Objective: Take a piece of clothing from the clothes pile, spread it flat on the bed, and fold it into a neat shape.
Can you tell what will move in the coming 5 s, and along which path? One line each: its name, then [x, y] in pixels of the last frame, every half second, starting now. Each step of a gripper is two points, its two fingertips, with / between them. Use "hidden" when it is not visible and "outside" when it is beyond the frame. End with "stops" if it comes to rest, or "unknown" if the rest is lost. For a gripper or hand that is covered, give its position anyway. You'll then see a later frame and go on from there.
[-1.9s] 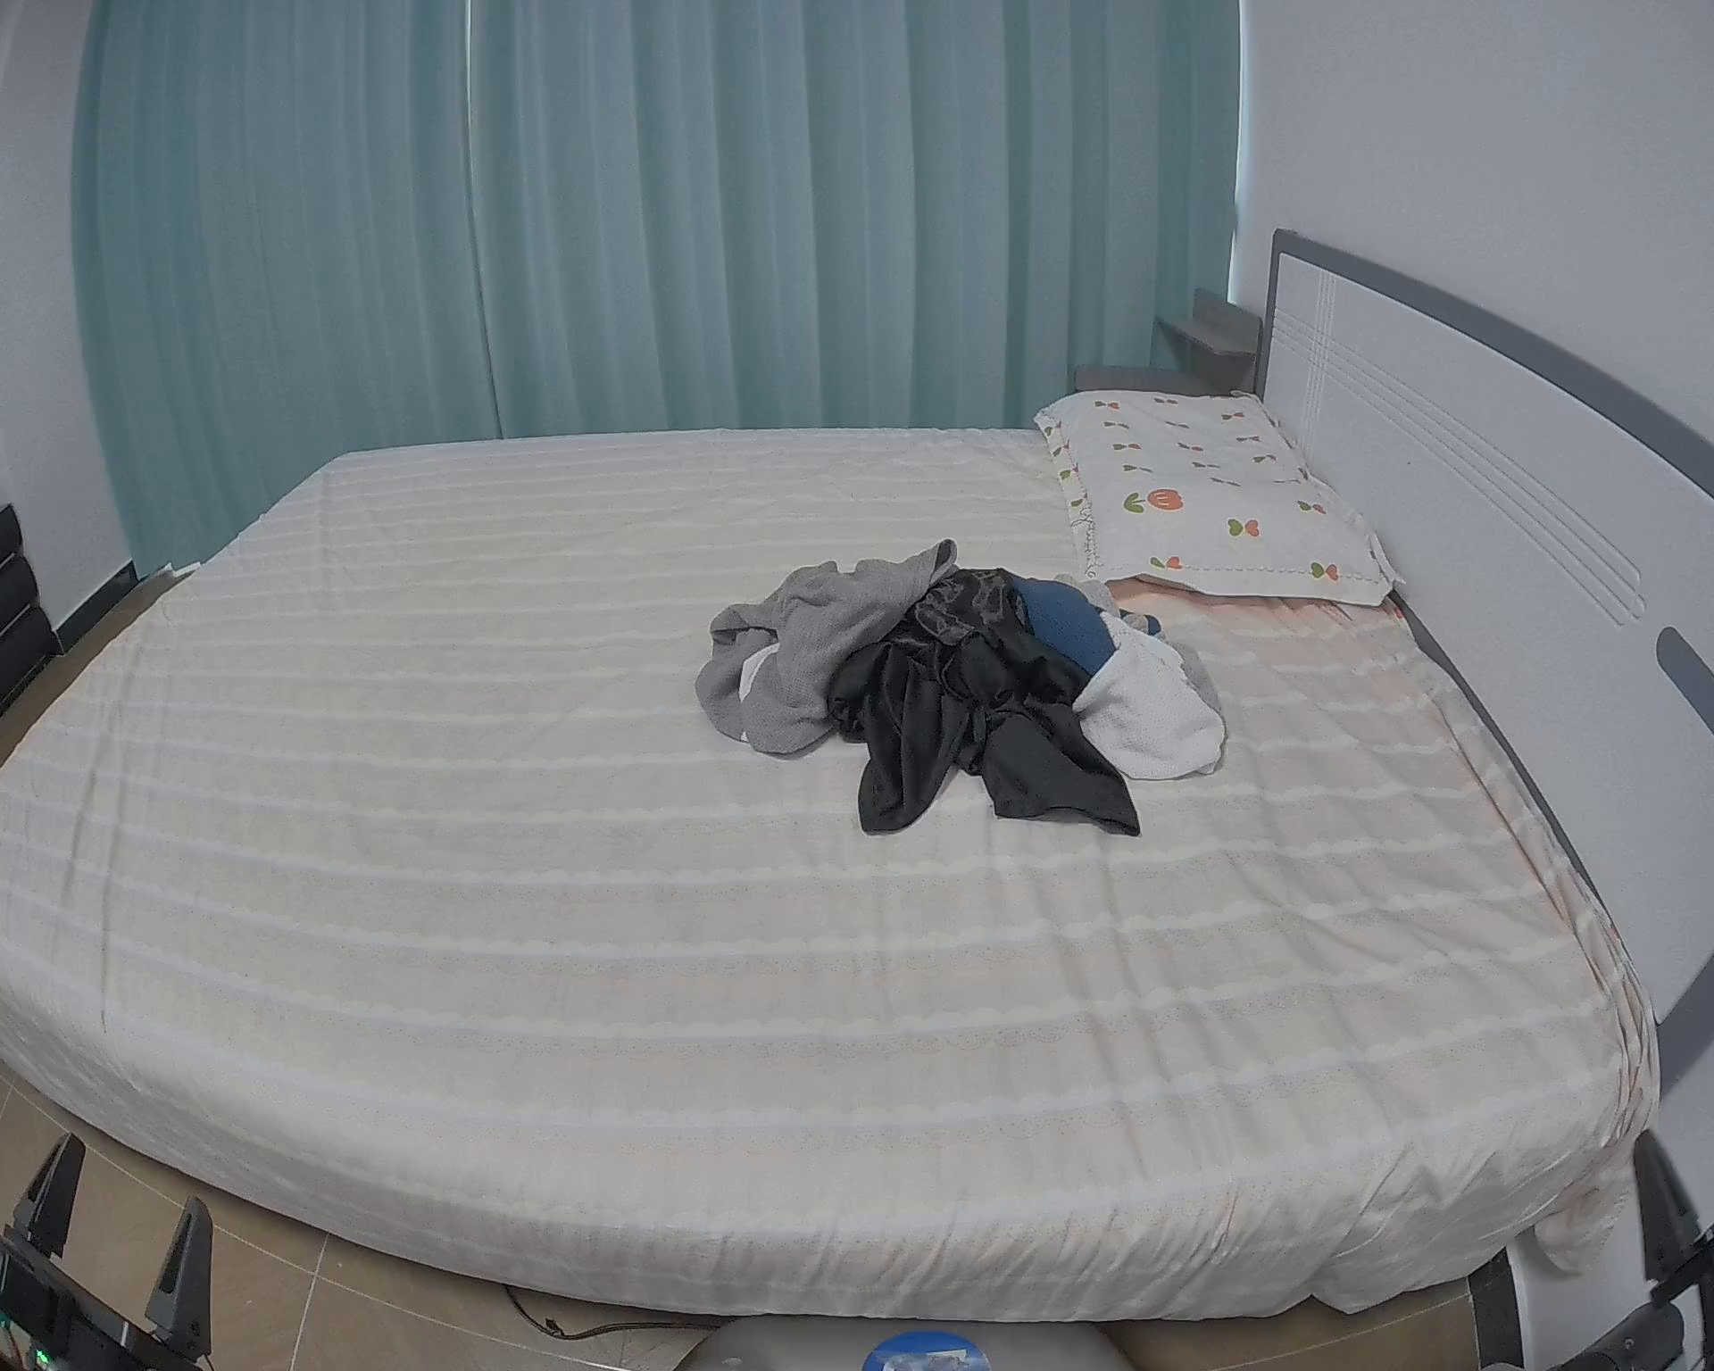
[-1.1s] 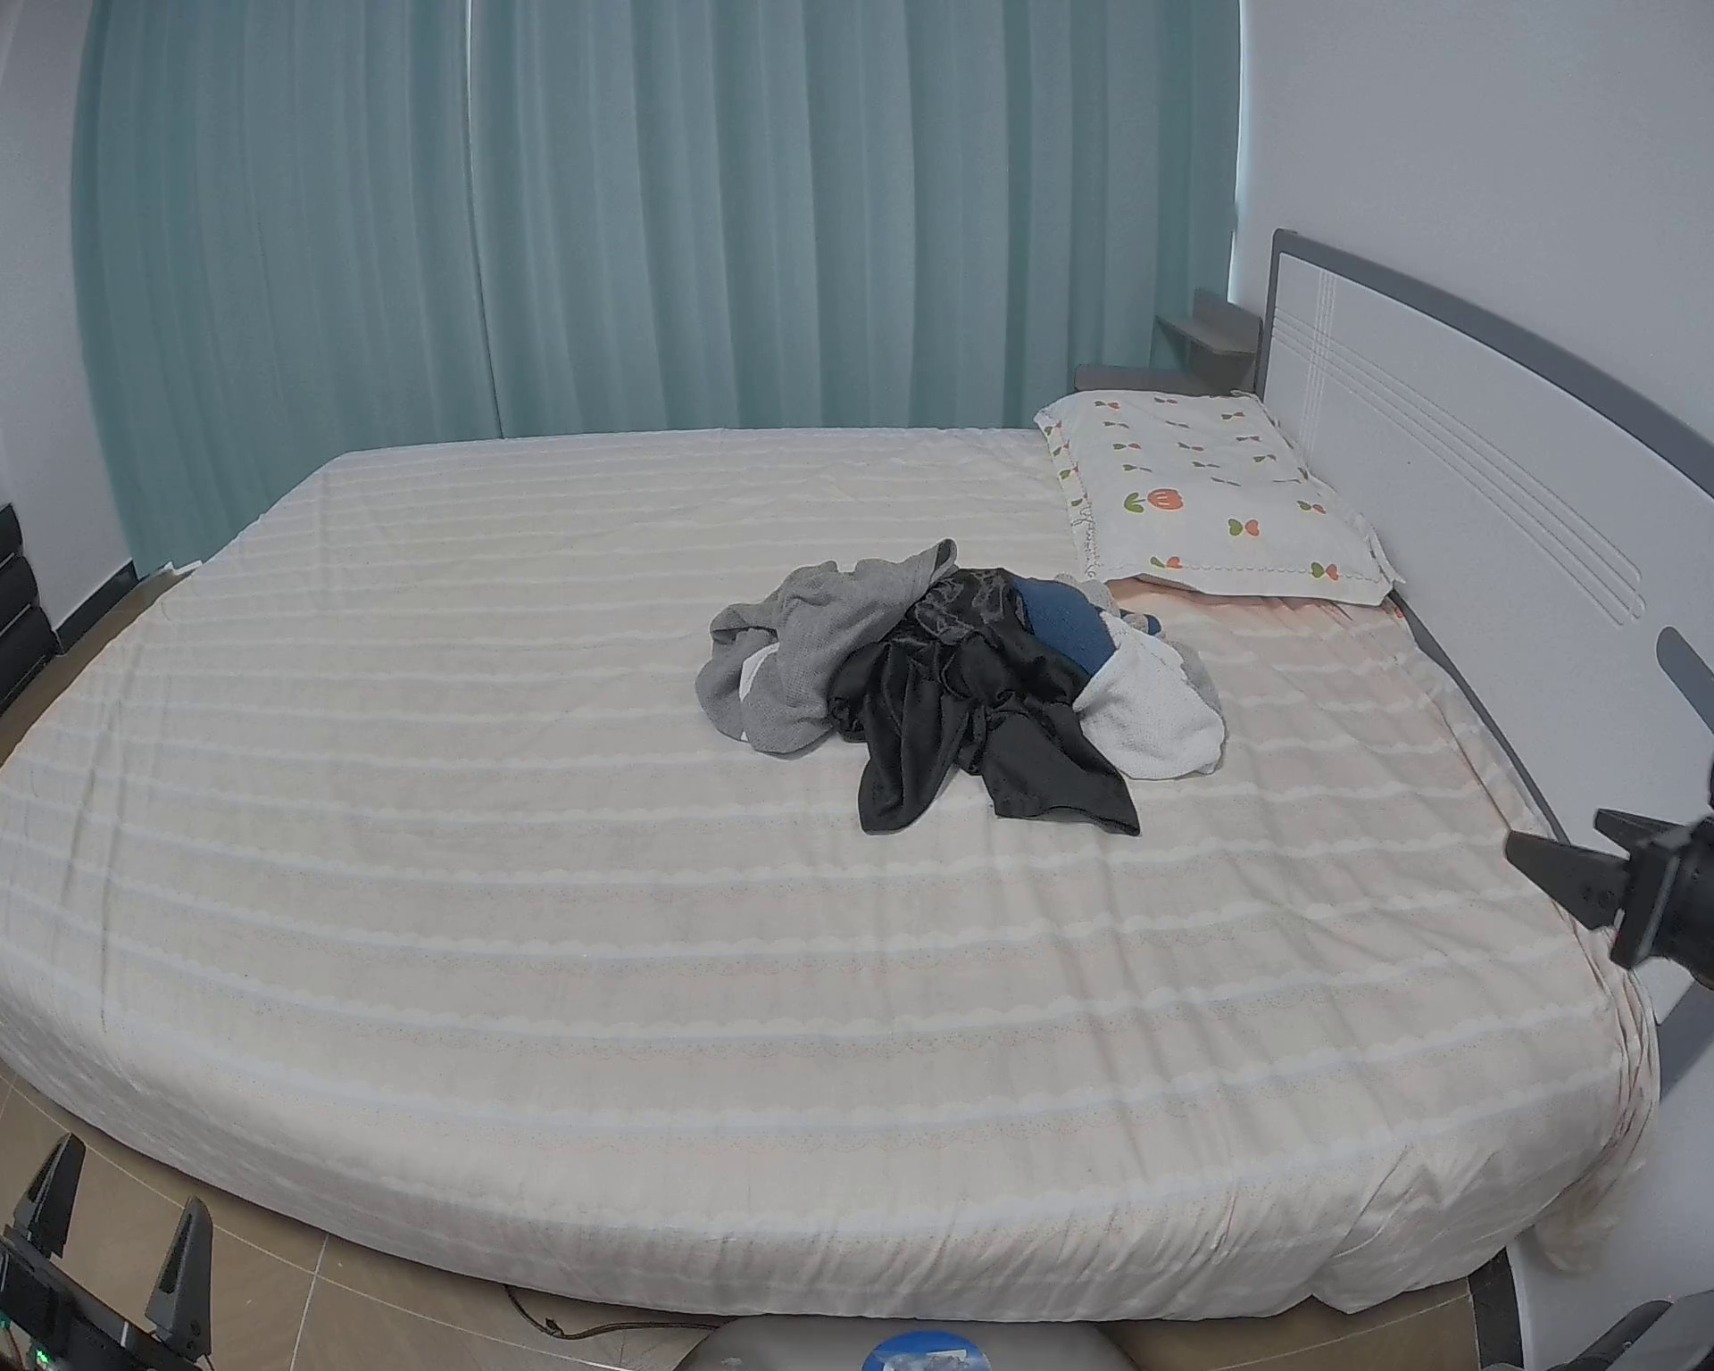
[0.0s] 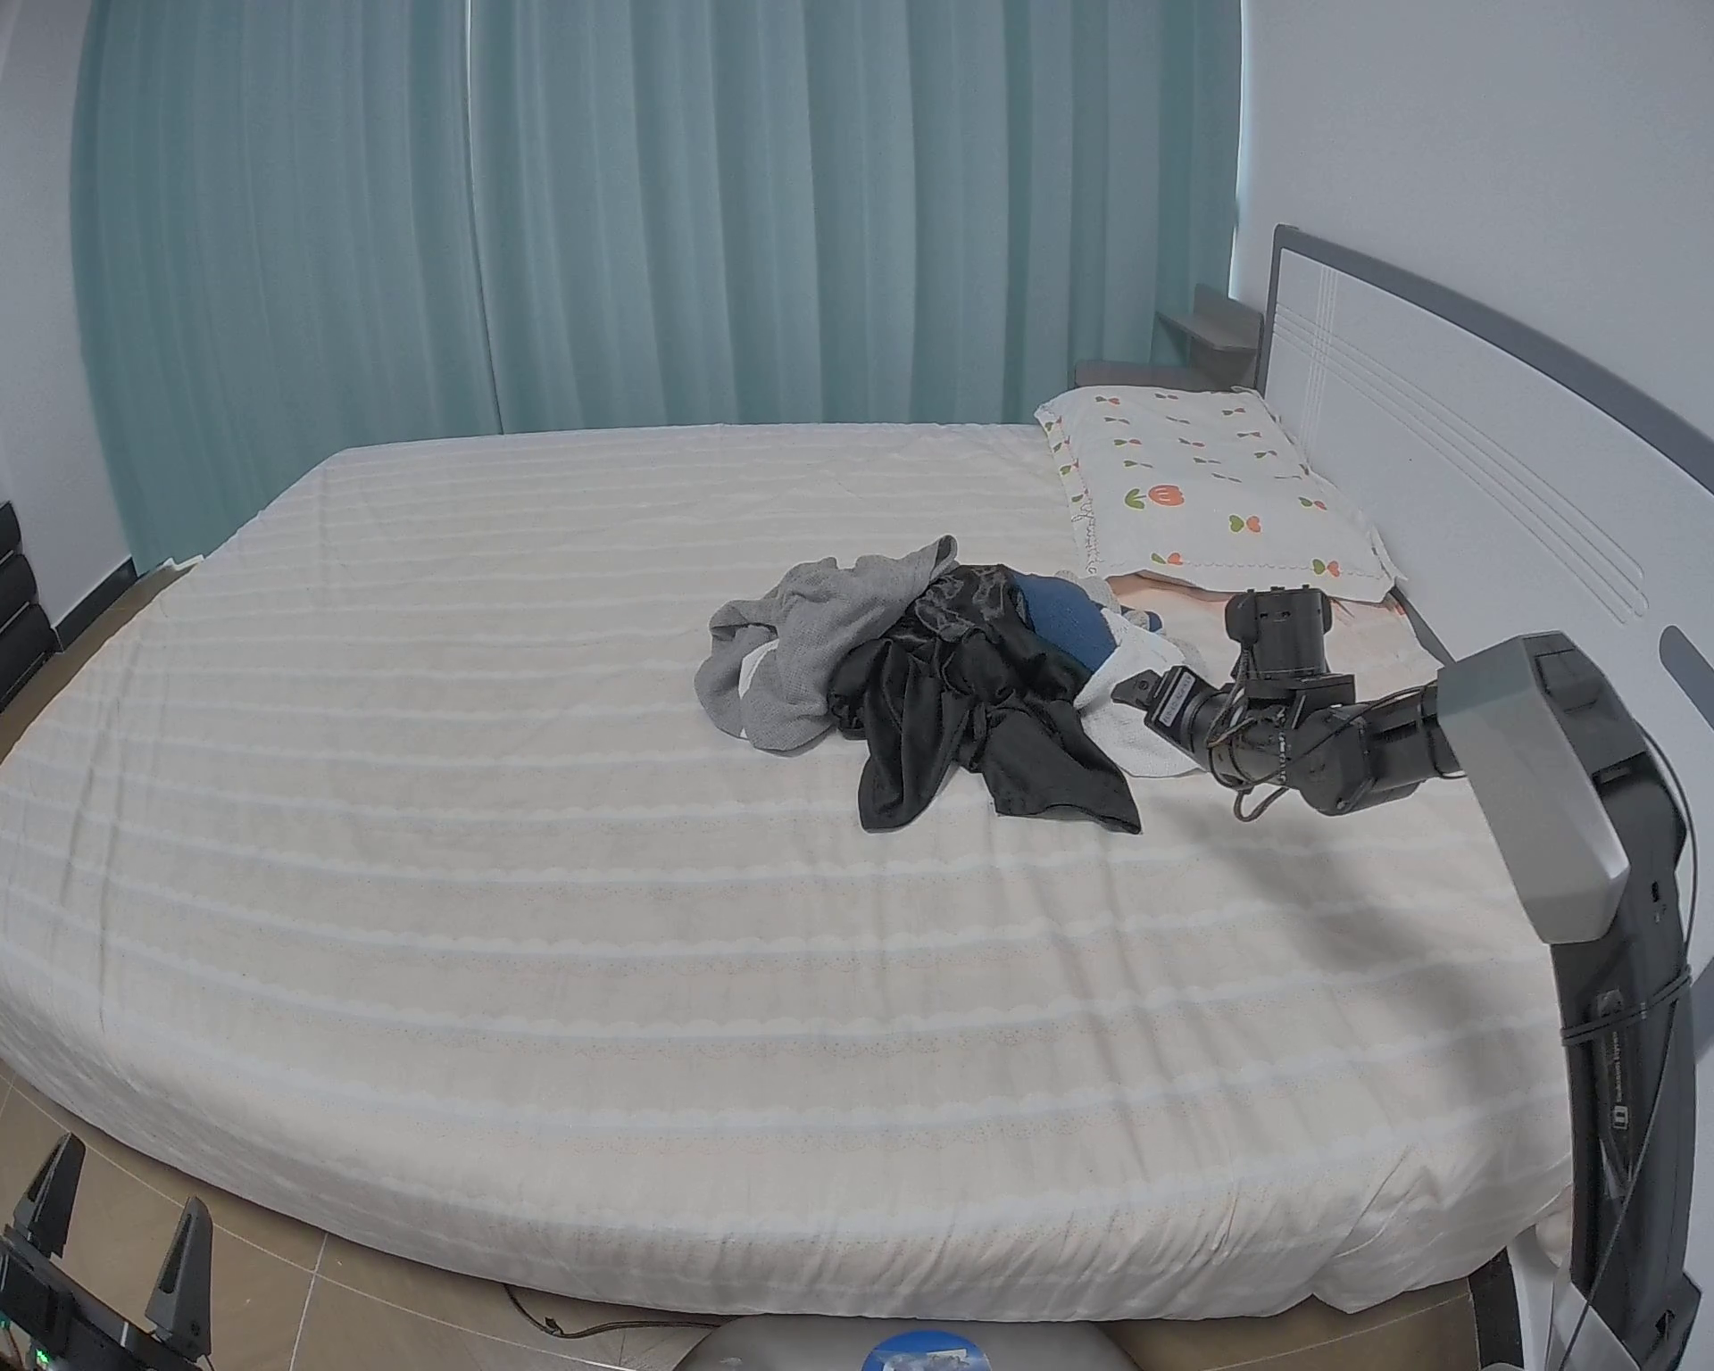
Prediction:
black T-shirt: [975, 726] [975, 726] [975, 726] [975, 726] [979, 729] [988, 746] [993, 761] [996, 776] [1007, 770] [1020, 759] [1030, 747]
robot's left gripper: [81, 1141]/[199, 1203] [81, 1141]/[199, 1203] [81, 1141]/[199, 1203] [81, 1141]/[199, 1203] [81, 1141]/[199, 1203] [81, 1141]/[199, 1203] [81, 1141]/[200, 1204] [81, 1140]/[199, 1203] [20, 1082]/[127, 1148] [34, 873]/[142, 940] [342, 874]/[475, 902]
robot's right gripper: [1119, 687]/[1195, 749] [1089, 746]/[1157, 809] [1065, 748]/[1132, 810] [1091, 787]/[1097, 792] [1093, 801]/[1097, 806] [1133, 805]/[1137, 811] [1155, 711]/[1158, 718] [1119, 651]/[1121, 658] [1123, 630]/[1126, 637] [1153, 583]/[1155, 590] [1145, 462]/[1147, 470]

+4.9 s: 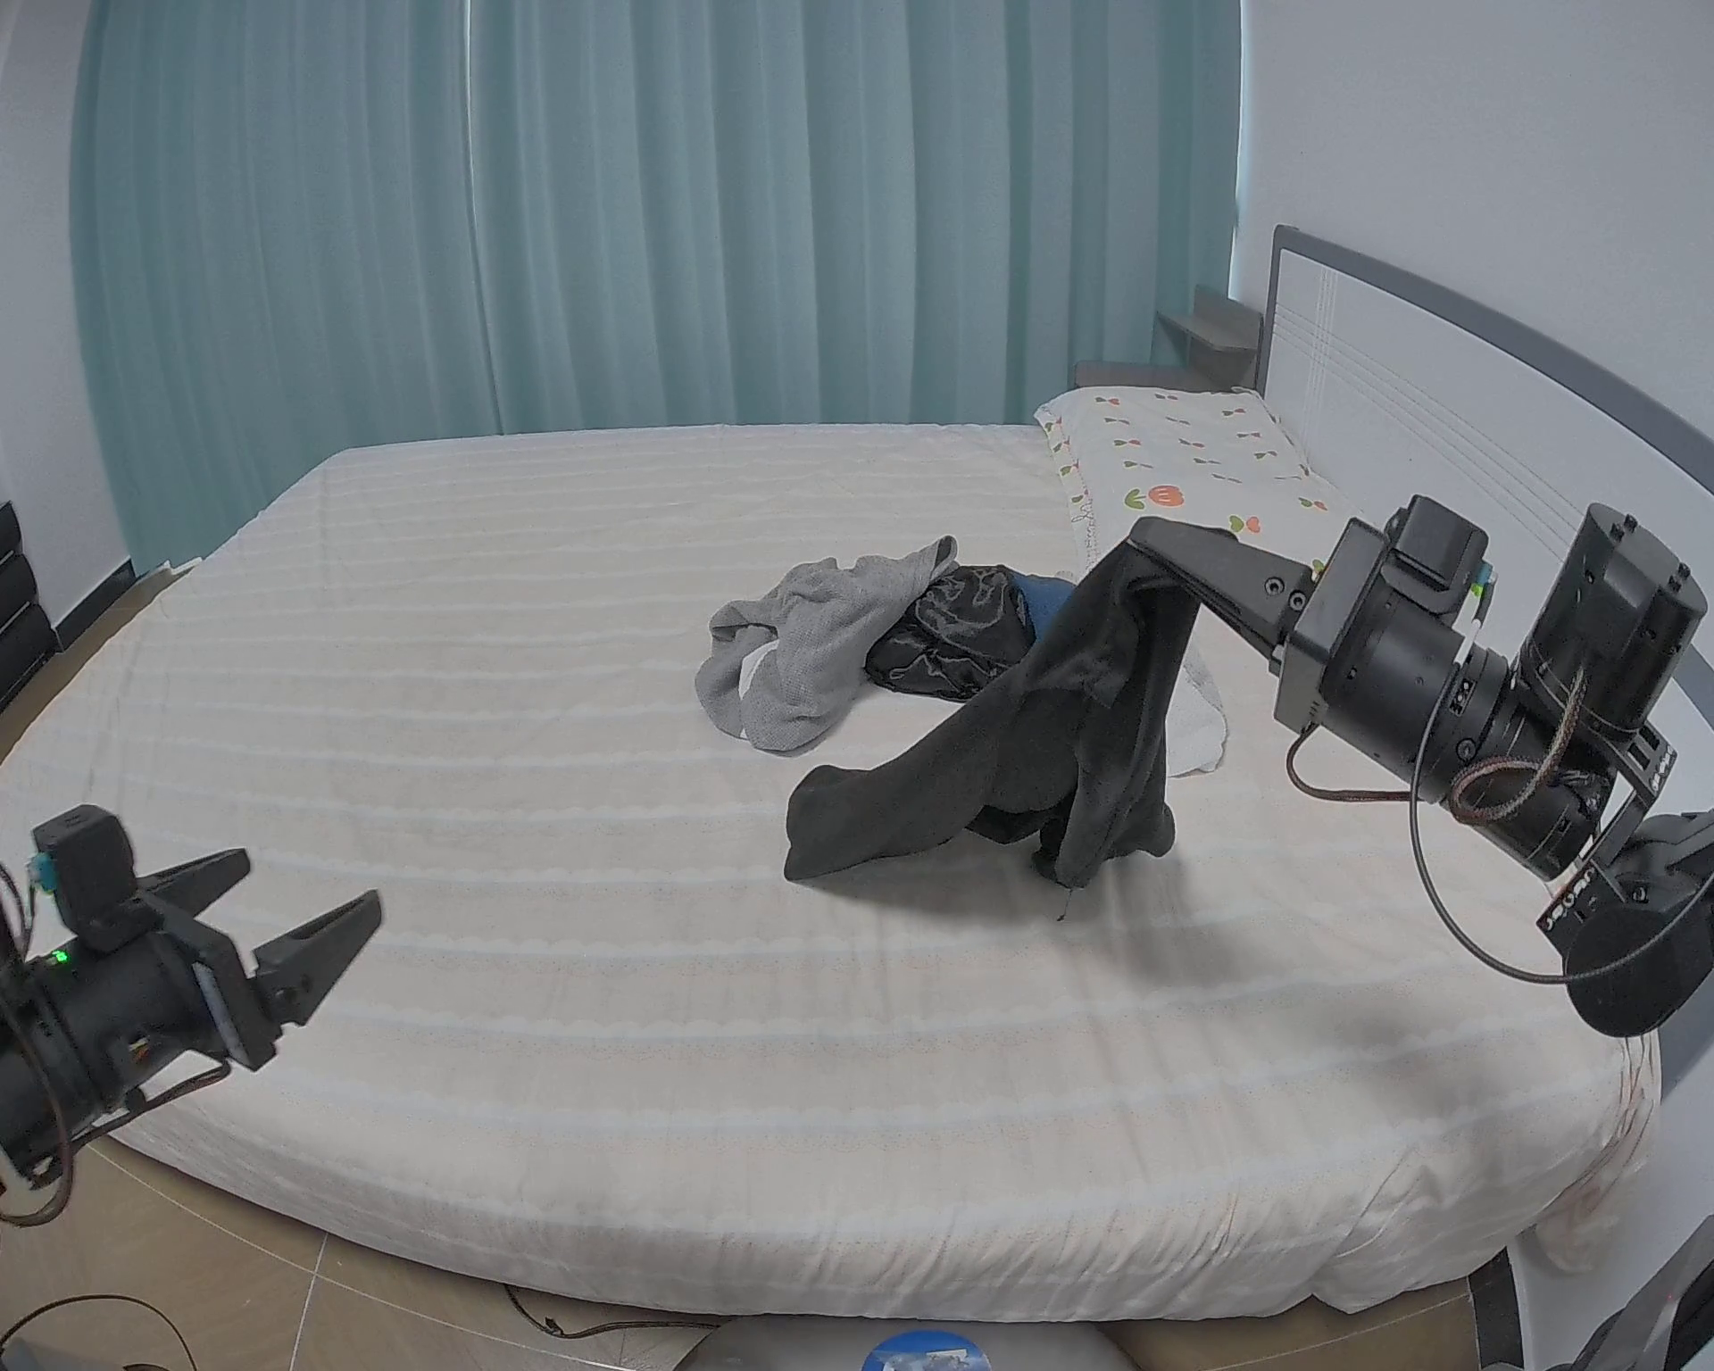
black T-shirt: [1031, 750] [1026, 738] [1021, 725] [995, 735] [964, 750] [937, 763] [951, 822] [945, 843] stops
robot's left gripper: [278, 867]/[407, 904] [653, 945]/[799, 949] [786, 923]/[926, 903] [769, 828]/[778, 825] [645, 791]/[654, 788] [586, 823]/[596, 819] [644, 851]/[679, 838] [620, 840]/[723, 788] [661, 824]/[781, 768] [747, 926]/[876, 888] [769, 968]/[864, 947]
robot's right gripper: [1150, 493]/[1152, 500] [1091, 314]/[1093, 323] [1063, 240]/[1065, 251] [1125, 242]/[1127, 252] [1179, 339]/[1182, 346] [1216, 333]/[1218, 341] [1158, 427]/[1161, 434] [1124, 491]/[1127, 497] [1126, 491]/[1129, 497] [1129, 490]/[1132, 496] [1143, 483]/[1146, 488]

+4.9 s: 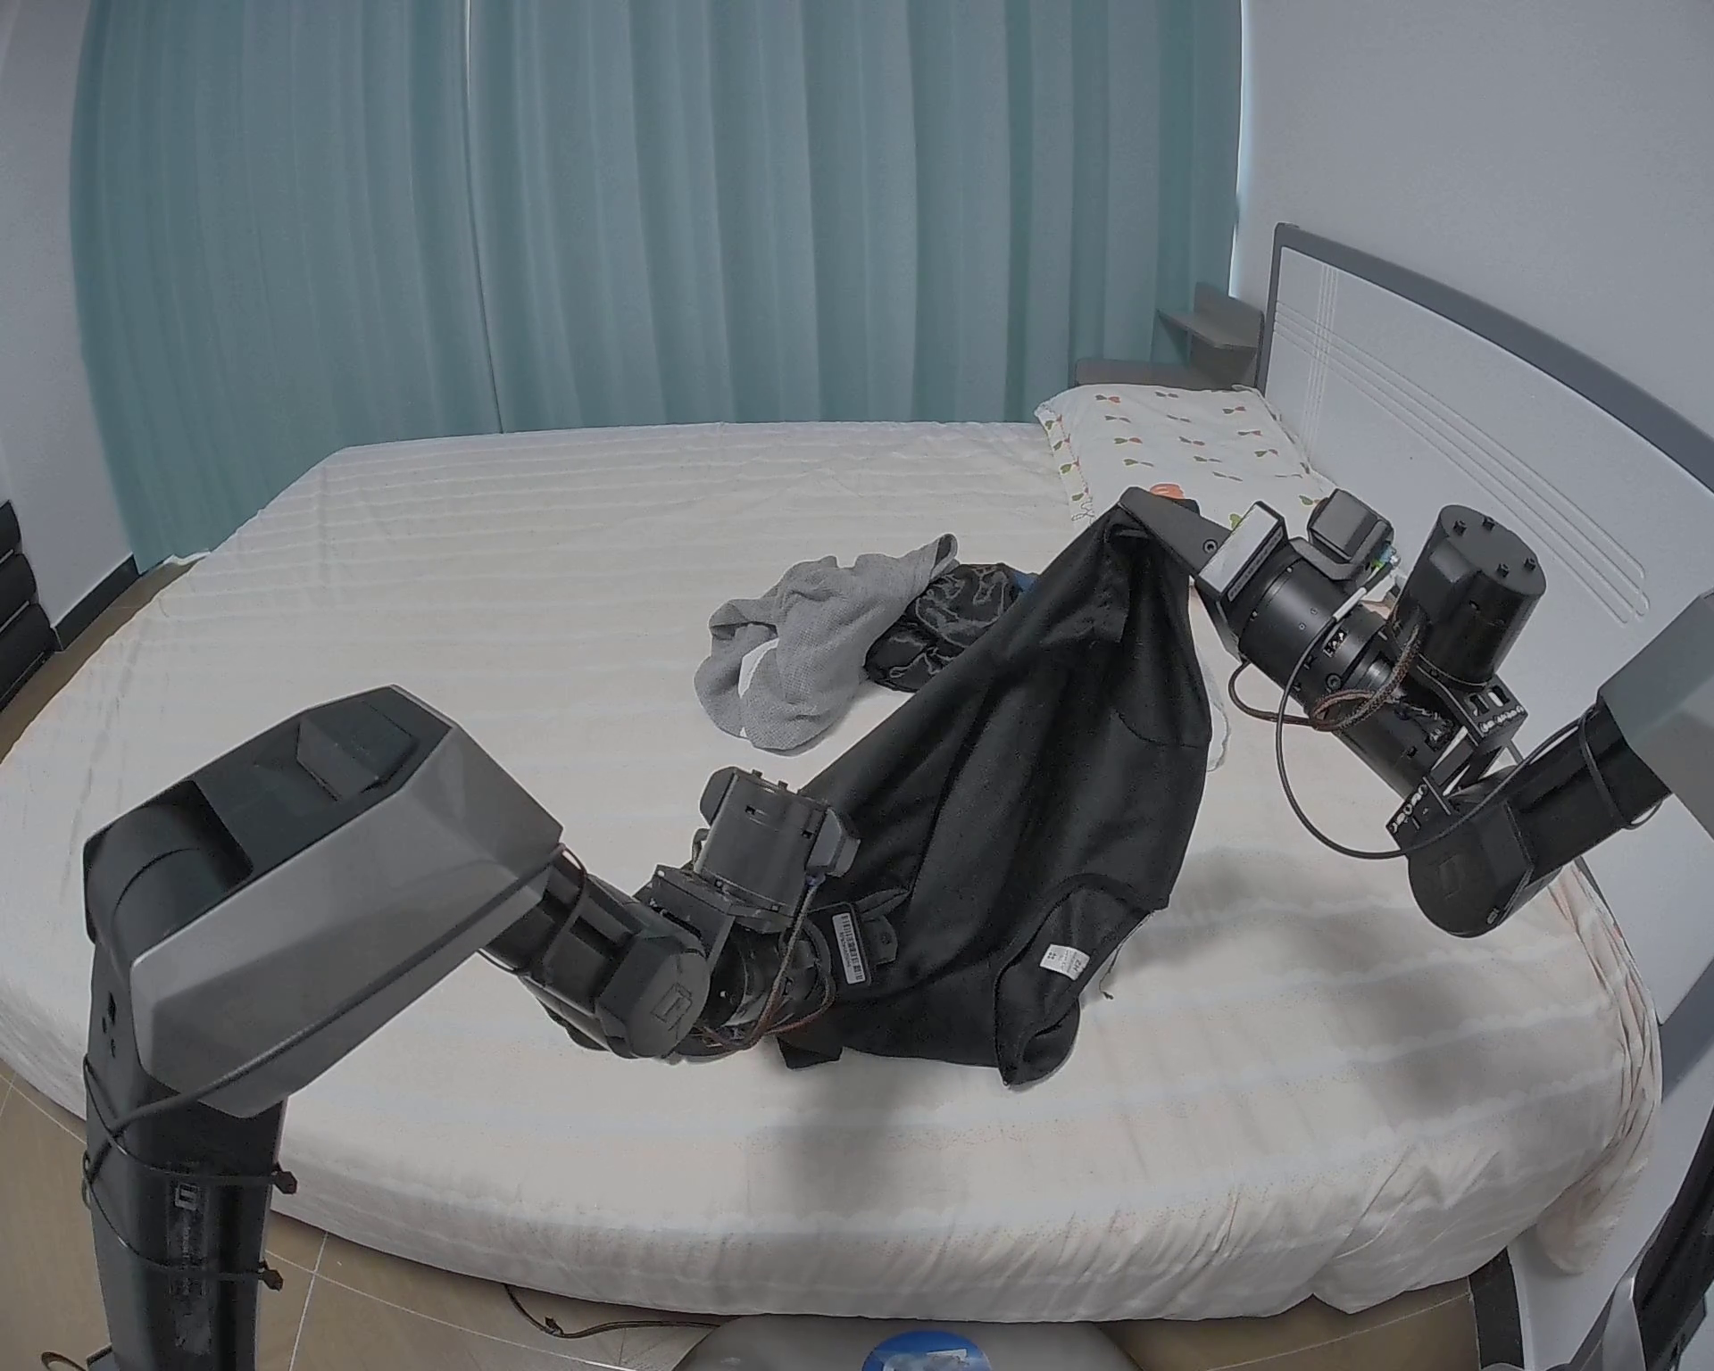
black T-shirt: [953, 857] [958, 830] [963, 803] [972, 708] [936, 861] [916, 902] [900, 909] [909, 903] [924, 894] [955, 900] [987, 905]
robot's left gripper: [754, 968]/[878, 940] [798, 953]/[807, 951] [681, 716]/[689, 711] [605, 518]/[612, 510] [688, 740]/[695, 732] [716, 898]/[722, 891] [695, 913]/[701, 906] [665, 865]/[671, 858] [654, 846]/[660, 838] [648, 828]/[653, 819] [636, 806]/[641, 798]
robot's right gripper: [1141, 484]/[1144, 489] [1162, 488]/[1165, 494] [1226, 448]/[1229, 454] [1293, 336]/[1295, 343] [1154, 622]/[1156, 629] [1116, 725]/[1119, 731] [1092, 747]/[1095, 754] [1100, 737]/[1103, 743] [1105, 724]/[1109, 730] [1125, 678]/[1128, 685] [1141, 653]/[1144, 659]

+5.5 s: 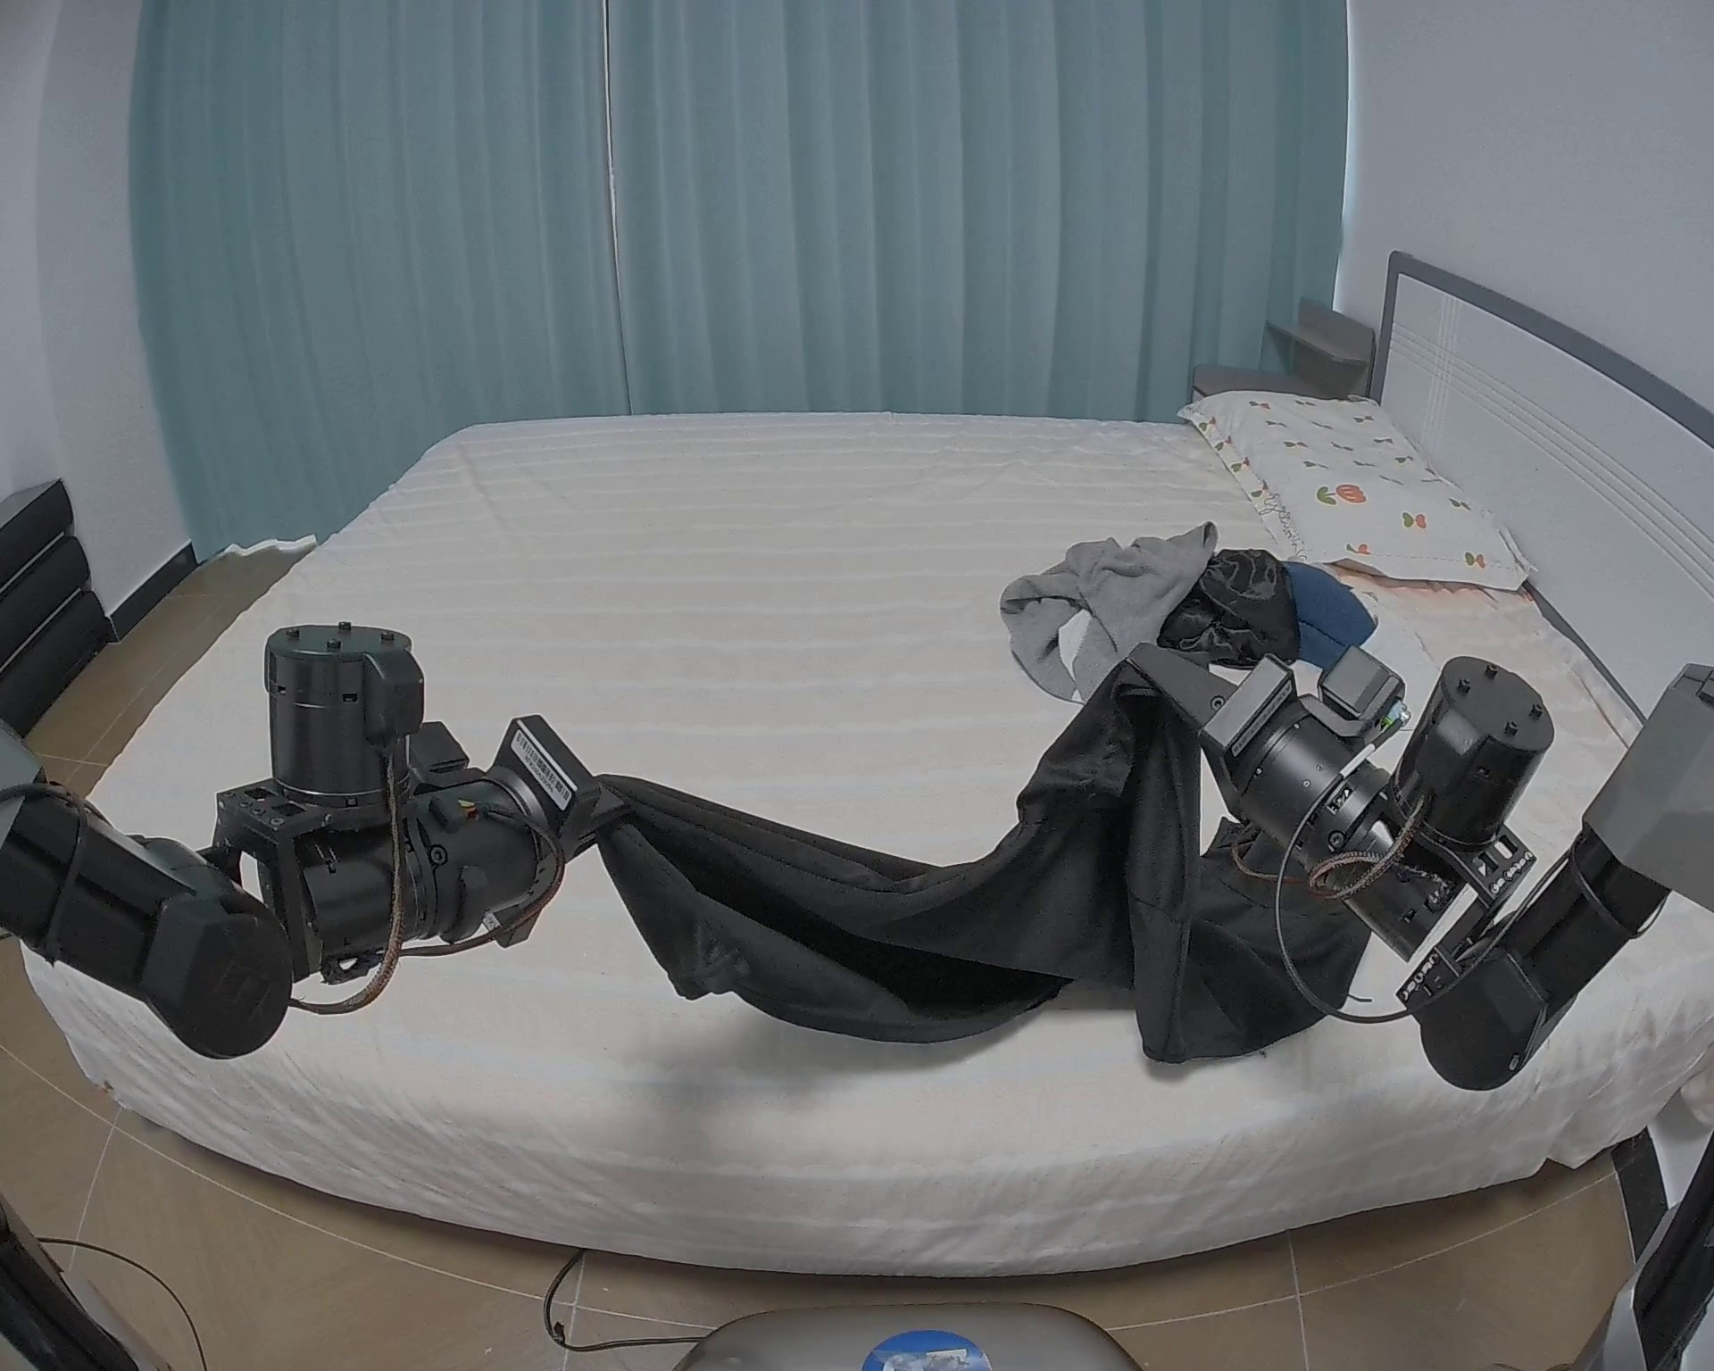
black T-shirt: [1018, 910] [1018, 914] [1018, 918] [1010, 902] [988, 822] [967, 724] [951, 637] [924, 755] [920, 893] [915, 982] [913, 1018]
robot's left gripper: [634, 808]/[639, 799] [635, 809]/[640, 800] [634, 805]/[639, 796] [624, 789]/[629, 780] [597, 741]/[602, 732] [526, 556]/[531, 544] [538, 464]/[543, 453] [614, 557]/[619, 549] [664, 661]/[670, 654] [679, 750]/[697, 729] [615, 862]/[698, 793]
robot's right gripper: [1148, 641]/[1151, 648] [1148, 643]/[1151, 649] [1151, 642]/[1154, 648] [1157, 626]/[1160, 632] [1267, 472]/[1268, 480] [1437, 144]/[1437, 155] [1321, 134]/[1324, 143] [1221, 302]/[1226, 309] [1162, 514]/[1167, 519] [1116, 662]/[1146, 688] [1139, 692]/[1203, 756]

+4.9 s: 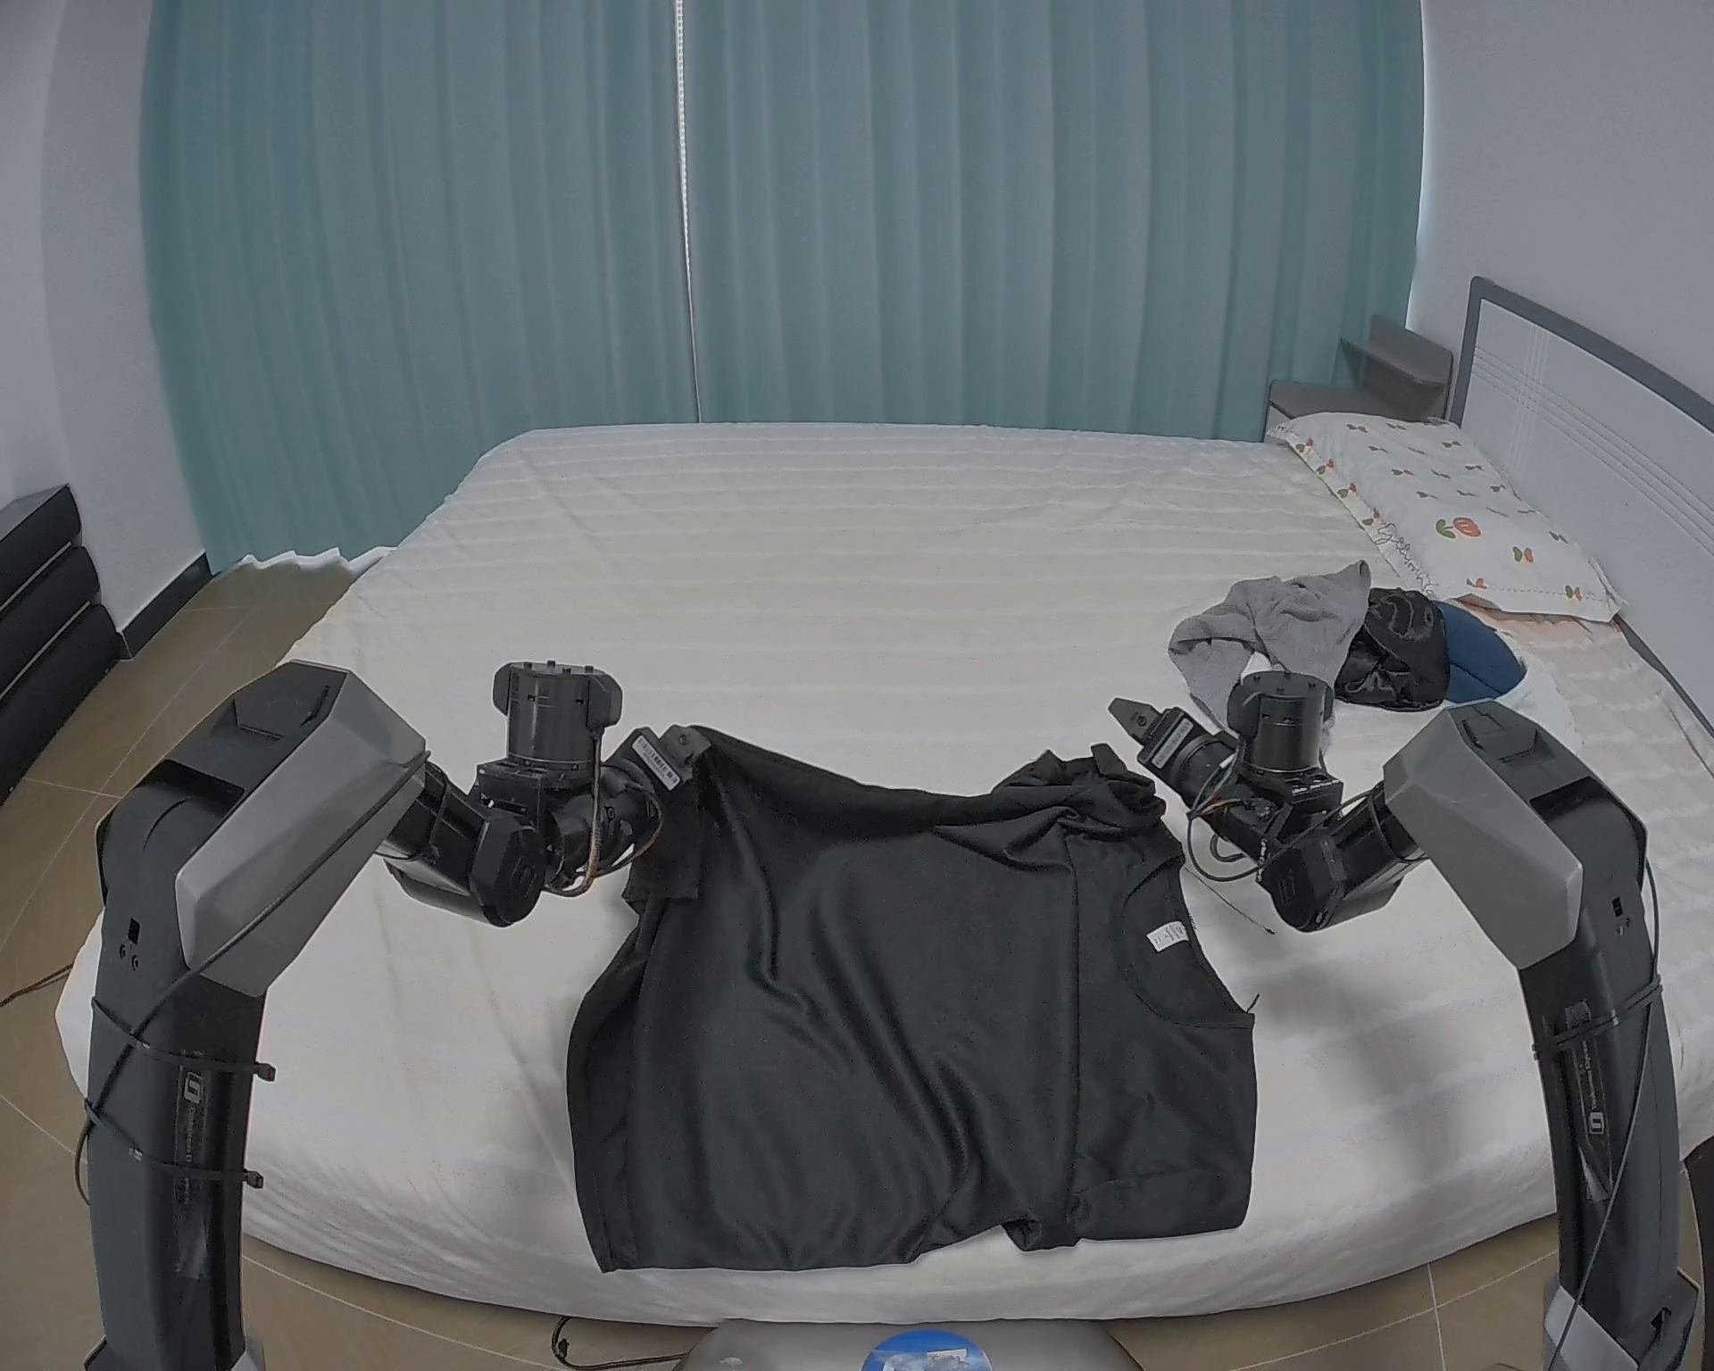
black T-shirt: [913, 1012] [913, 1023] [913, 1023] [902, 1025] [882, 1029] [870, 1031] [870, 1031] [866, 1028] [856, 1021] [850, 1014] [847, 1009]
robot's left gripper: [623, 838]/[700, 763] [598, 852]/[682, 776] [597, 875]/[651, 766] [604, 908]/[652, 794] [602, 893]/[650, 782] [616, 906]/[674, 807] [629, 909]/[694, 819] [631, 870]/[650, 845] [576, 770]/[578, 764] [521, 700]/[522, 695] [508, 716]/[509, 711]
robot's right gripper: [1128, 696]/[1195, 756] [1191, 711]/[1241, 787] [1210, 754]/[1240, 844] [1196, 779]/[1224, 869] [1190, 787]/[1219, 876] [1176, 800]/[1207, 888] [1169, 804]/[1200, 891] [1164, 807]/[1196, 894] [1161, 808]/[1193, 895] [1144, 798]/[1180, 880] [1121, 806]/[1180, 867]

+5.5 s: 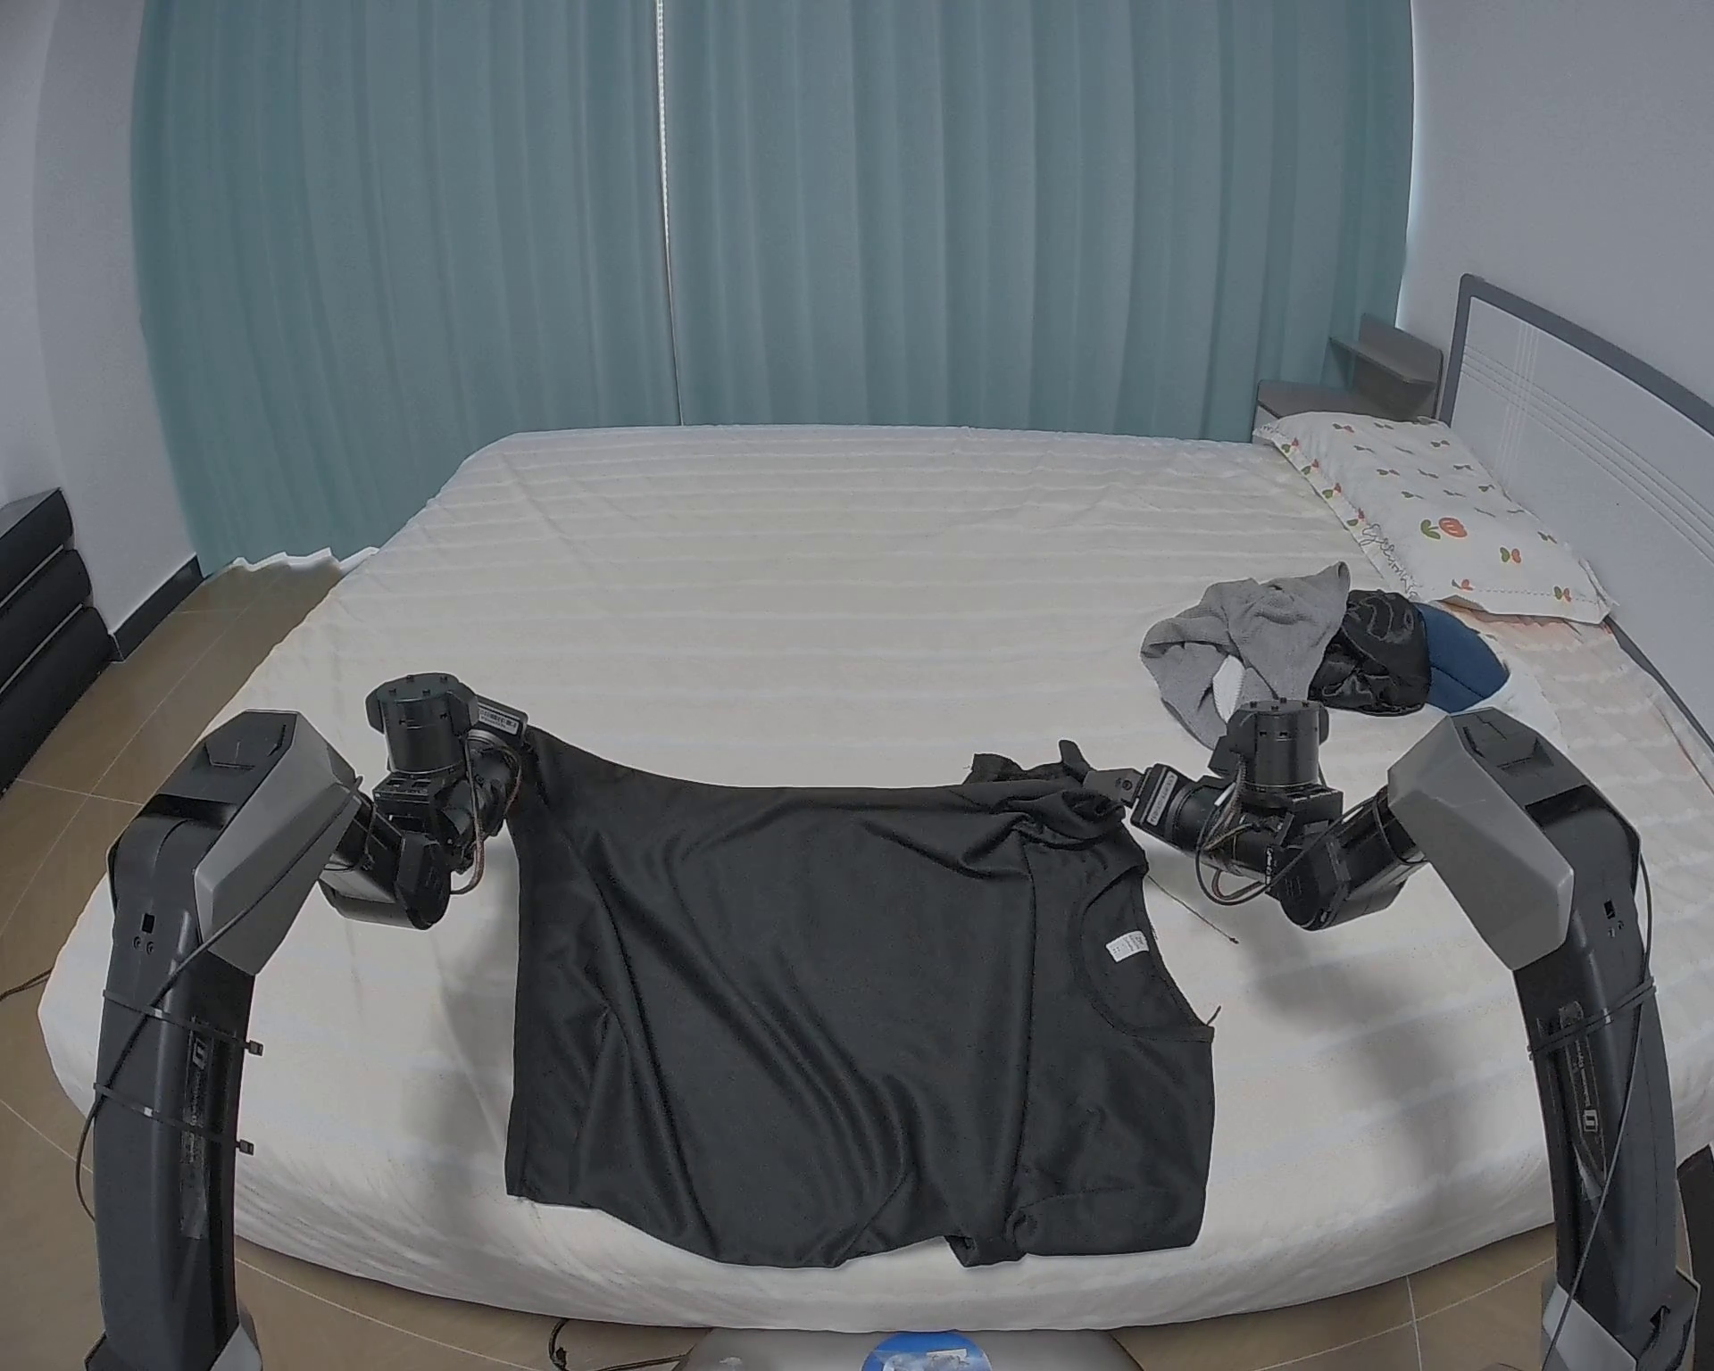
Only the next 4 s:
black T-shirt: [844, 1004] [844, 1004] [845, 1001] [846, 996] [844, 995] [836, 992] [838, 976] stops
robot's left gripper: [511, 735]/[512, 730] [512, 741]/[513, 735] [511, 739]/[513, 734] [501, 739]/[502, 733] [475, 724]/[477, 719] [451, 717]/[452, 711] [455, 716]/[457, 711] [455, 701]/[457, 697] [468, 751]/[496, 690]
robot's right gripper: [1091, 769]/[1164, 810] [1103, 751]/[1107, 753] [1152, 629]/[1156, 631] [1092, 690]/[1155, 718] [1092, 746]/[1158, 788] [1083, 796]/[1139, 831] [1159, 755]/[1162, 758] [1197, 727]/[1200, 729] [1146, 747]/[1202, 787]

